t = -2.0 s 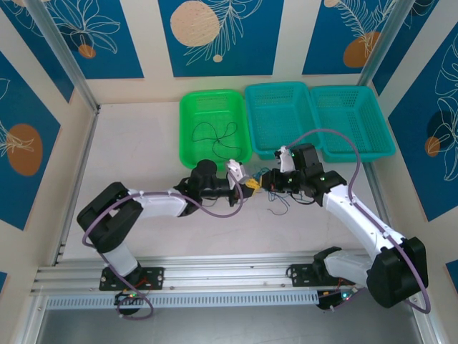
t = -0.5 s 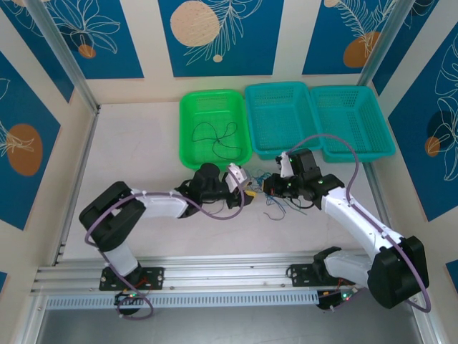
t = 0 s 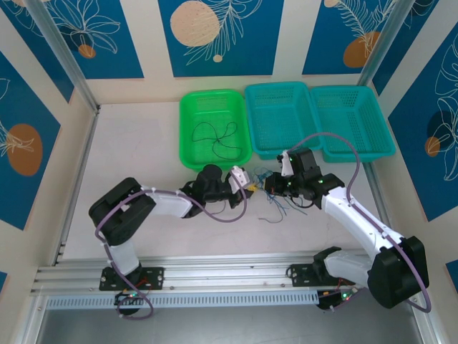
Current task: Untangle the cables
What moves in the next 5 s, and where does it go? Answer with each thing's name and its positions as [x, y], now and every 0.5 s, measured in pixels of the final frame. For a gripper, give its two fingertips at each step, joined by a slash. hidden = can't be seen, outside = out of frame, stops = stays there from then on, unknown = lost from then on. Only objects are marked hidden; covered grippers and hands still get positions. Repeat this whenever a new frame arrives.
black cable: [269, 191] [259, 190] [242, 196] [230, 196] [236, 199] [258, 192] [273, 186] [273, 186] [276, 187] [276, 192] [273, 184]
black cable: [239, 197] [232, 199] [228, 209] [214, 220] [214, 224] [227, 223] [253, 220] [257, 222] [254, 223] [248, 226] [254, 222]
blue cable: [272, 195] [255, 189] [238, 201] [228, 209] [231, 205] [250, 194] [266, 186] [268, 185] [275, 185] [284, 195] [275, 189]
green cable: [270, 188] [261, 185] [240, 192] [229, 197] [233, 195] [255, 186] [273, 179] [275, 178] [279, 180] [291, 186] [281, 180]
robot's left gripper: [257, 188]/[257, 188] [247, 182]/[247, 182] [242, 186]/[242, 186] [222, 200]/[222, 200] [204, 206]/[204, 206] [192, 206]/[192, 206] [233, 205]/[239, 213] [262, 197]/[269, 210] [270, 197]/[270, 197] [241, 196]/[241, 196] [212, 185]/[213, 186]
robot's right gripper: [266, 185]/[266, 185] [280, 189]/[286, 192] [265, 187]/[276, 188] [231, 204]/[244, 199] [227, 199]/[227, 198] [285, 194]/[286, 194] [281, 187]/[282, 187] [280, 188]/[280, 188] [284, 188]/[285, 188] [304, 193]/[304, 193] [312, 185]/[313, 186]

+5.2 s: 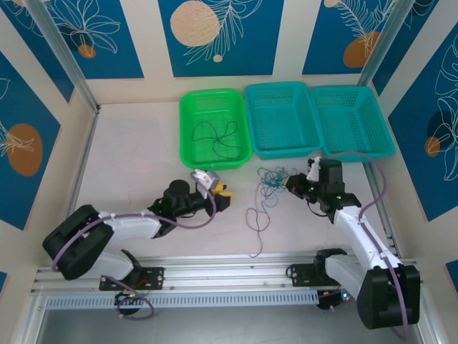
black cable: [272, 181] [264, 183] [266, 182] [268, 185] [265, 192] [261, 197] [260, 196] [273, 186] [275, 177] [281, 180] [262, 184]
black cable: [257, 220] [253, 224] [253, 224] [252, 226] [251, 226] [251, 226] [250, 226] [242, 223] [223, 216] [203, 214] [199, 214]
blue cable: [271, 186] [263, 188] [264, 188] [265, 190] [262, 198] [258, 202] [258, 202] [245, 202] [220, 196] [192, 205] [190, 204]
green cable: [276, 178] [268, 179] [269, 178] [270, 181] [267, 192] [262, 198] [264, 198] [246, 197] [222, 189] [196, 196] [195, 194]
robot's left gripper: [226, 187]/[233, 194] [252, 181]/[257, 188] [251, 188]/[256, 192] [248, 194]/[249, 194] [241, 205]/[241, 205] [242, 204]/[242, 204] [241, 203]/[241, 204] [219, 201]/[219, 201] [191, 195]/[191, 195] [167, 200]/[167, 200] [158, 198]/[172, 195]
robot's right gripper: [288, 182]/[288, 182] [276, 182]/[276, 182] [278, 181]/[278, 181] [281, 187]/[281, 187] [285, 190]/[291, 195] [260, 190]/[269, 197] [255, 183]/[255, 183] [308, 169]/[308, 170] [337, 161]/[337, 161] [362, 151]/[362, 152] [302, 135]/[302, 135]

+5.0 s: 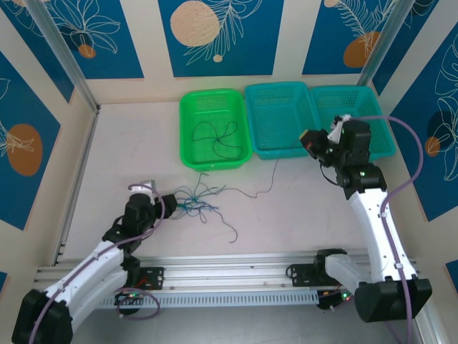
black cable: [262, 184] [253, 169] [250, 159] [255, 158] [259, 157] [261, 161] [259, 171] [228, 135] [214, 126] [216, 129] [217, 130]
robot's left gripper: [158, 198]/[172, 195] [218, 165]/[235, 179] [261, 173]/[268, 182] [250, 172]/[254, 180] [265, 161]/[273, 187] [272, 180]/[272, 180] [256, 150]/[256, 150] [235, 100]/[235, 100] [223, 93]/[224, 93] [209, 110]/[226, 115] [179, 127]/[195, 130]
robot's right gripper: [302, 136]/[303, 136] [252, 119]/[253, 119] [249, 121]/[249, 121] [283, 137]/[283, 137] [273, 128]/[273, 128] [290, 116]/[290, 116] [285, 169]/[286, 169] [273, 171]/[281, 176] [274, 173]/[283, 179] [275, 175]/[284, 181] [248, 184]/[259, 186]

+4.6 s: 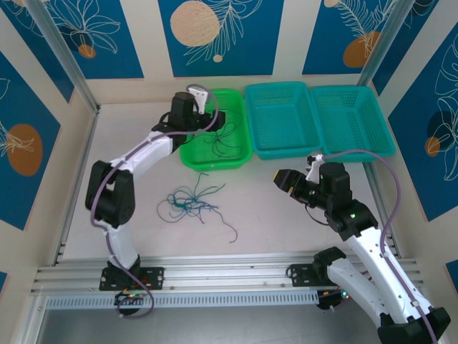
black cable: [199, 214] [199, 214] [199, 214] [200, 214] [201, 214] [202, 214] [212, 218] [221, 222] [221, 224] [219, 226] [218, 226]
blue cable: [190, 204] [190, 204] [190, 204] [196, 200] [202, 196] [208, 193] [219, 197] [230, 201] [231, 207] [230, 211] [228, 211]
green cable: [195, 194] [195, 194] [193, 196] [198, 193] [202, 189] [207, 186] [218, 189] [228, 192] [231, 195] [230, 197] [224, 195]
robot's left gripper: [205, 111]/[222, 115] [169, 145]/[184, 146] [149, 213]/[165, 205] [157, 209]/[162, 207] [157, 201]/[157, 201] [160, 195]/[160, 195] [176, 192]/[185, 192] [206, 191]/[219, 203] [220, 190]/[220, 190] [222, 199]/[222, 199] [220, 198]/[220, 198]
robot's right gripper: [274, 175]/[284, 181] [231, 188]/[244, 188] [194, 201]/[207, 197] [177, 199]/[190, 195] [184, 206]/[186, 206] [220, 196]/[221, 196] [254, 212]/[255, 213] [242, 206]/[242, 206] [232, 207]/[235, 207] [229, 195]/[237, 194] [220, 194]/[229, 198]

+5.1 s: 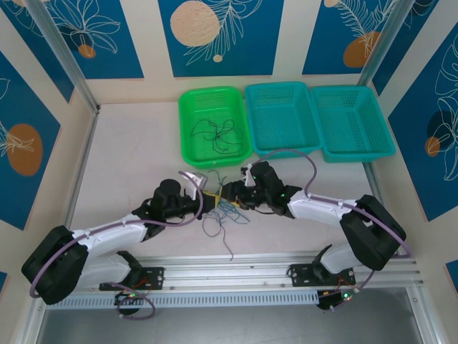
black cable: [218, 226] [218, 226] [218, 226] [222, 222] [226, 218] [229, 183] [214, 143] [210, 132] [212, 139] stops
blue cable: [228, 211] [230, 211] [230, 212] [241, 208] [252, 203] [262, 204] [264, 207] [264, 208] [261, 206] [250, 202] [238, 200]
green cable: [223, 194] [228, 196] [229, 197] [249, 194] [270, 191] [281, 196] [283, 200] [280, 199] [275, 195] [261, 187] [245, 182]
robot's left gripper: [219, 198]/[219, 198] [220, 198]/[221, 198] [221, 199]/[221, 199] [209, 196]/[209, 197] [196, 195]/[196, 195] [191, 124]/[192, 124] [198, 55]/[198, 55] [207, 92]/[208, 92] [198, 102]/[216, 103] [227, 166]/[238, 180] [218, 191]/[231, 202]
robot's right gripper: [219, 194]/[227, 199] [222, 186]/[226, 193] [222, 190]/[226, 196] [247, 185]/[247, 185] [280, 193]/[280, 193] [286, 204]/[286, 204] [290, 213]/[291, 213] [290, 212]/[290, 212] [287, 205]/[288, 205] [264, 189]/[264, 189] [251, 186]/[252, 186]

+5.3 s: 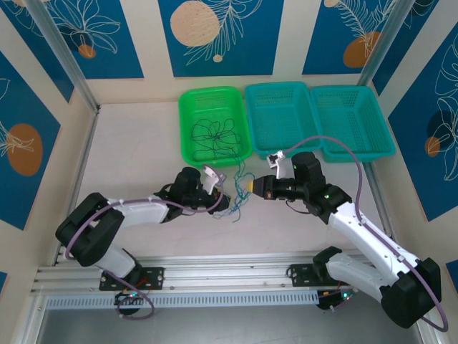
blue cable: [235, 201] [250, 182] [244, 187] [236, 187] [225, 185] [220, 193] [223, 197] [231, 195] [239, 193] [247, 191] [248, 190]
green cable: [241, 182] [280, 181] [287, 186] [293, 187] [298, 185] [281, 185] [278, 183] [281, 181] [288, 179] [294, 176] [293, 176]
robot's left gripper: [230, 198]/[233, 200] [205, 178]/[205, 178] [185, 178]/[185, 178] [156, 181]/[156, 181] [131, 183]/[131, 183] [147, 183]/[161, 180] [203, 188]/[215, 198] [243, 198]/[252, 213] [255, 191]/[255, 191] [235, 187]/[235, 187] [252, 182]/[257, 195]
robot's right gripper: [249, 186]/[249, 186] [287, 182]/[288, 182] [304, 190]/[304, 190] [316, 193]/[316, 194] [326, 184]/[326, 185] [294, 187]/[294, 187] [289, 177]/[289, 178] [288, 179]/[288, 179] [287, 179]/[287, 179] [310, 175]/[310, 176] [304, 179]/[304, 179]

